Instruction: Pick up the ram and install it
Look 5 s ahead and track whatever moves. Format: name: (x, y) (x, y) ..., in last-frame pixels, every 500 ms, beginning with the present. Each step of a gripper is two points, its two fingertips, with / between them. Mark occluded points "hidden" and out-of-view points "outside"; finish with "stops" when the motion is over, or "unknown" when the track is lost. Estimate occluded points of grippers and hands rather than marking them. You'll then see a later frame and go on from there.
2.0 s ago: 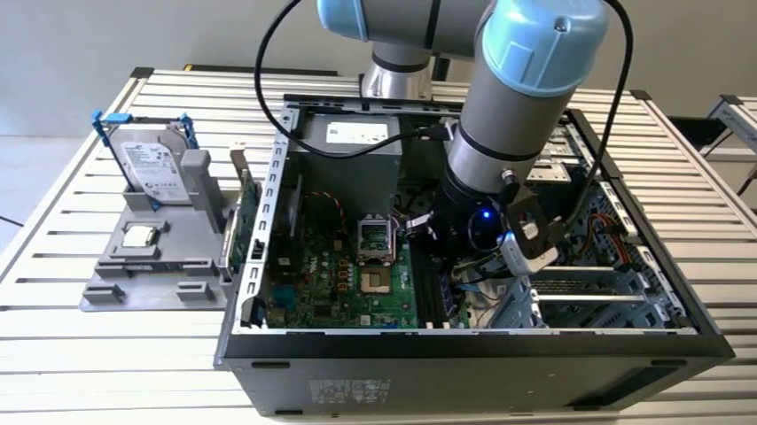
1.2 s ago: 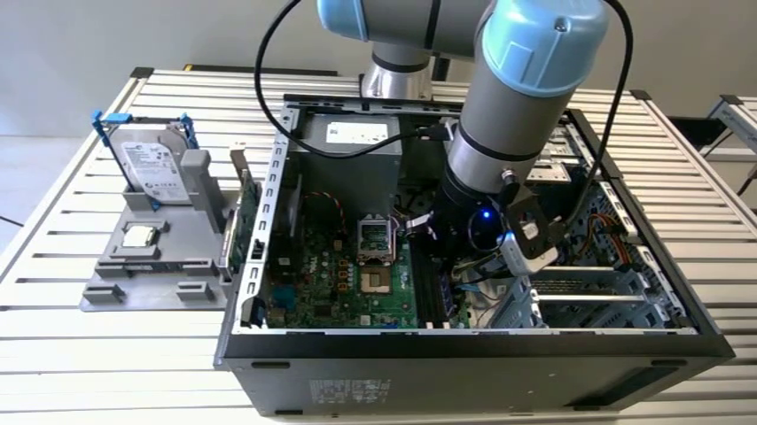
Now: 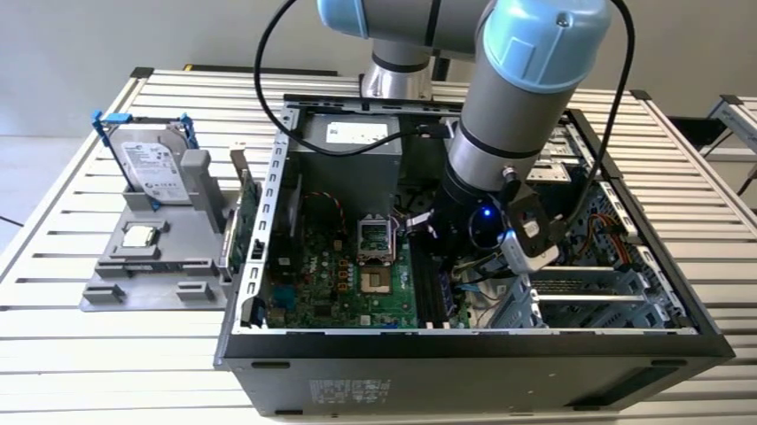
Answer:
gripper: (444, 267)/(444, 267) (444, 267)/(444, 267) (444, 267)/(444, 267) (444, 267)/(444, 267) (443, 267)/(443, 267) (443, 267)/(443, 267) (443, 268)/(443, 268) (442, 268)/(442, 268) (442, 269)/(442, 269) (477, 264)/(412, 262) (477, 264)/(412, 262)

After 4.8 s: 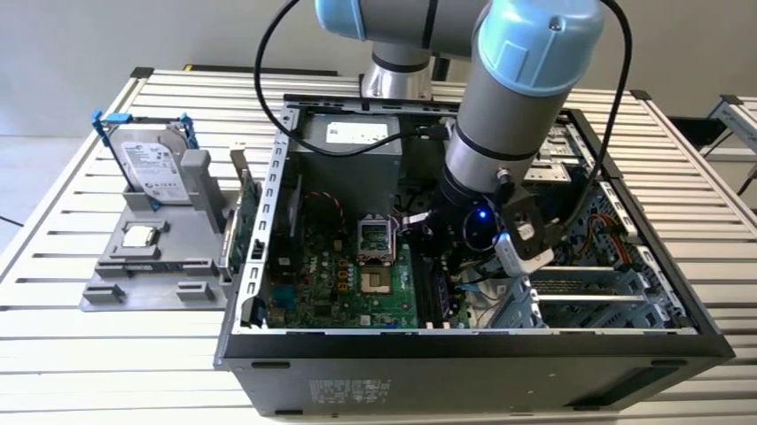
gripper: (477, 264)/(412, 262) (477, 264)/(412, 262) (479, 260)/(413, 258) (482, 254)/(414, 251) (485, 248)/(416, 245) (448, 253)/(448, 253) stops

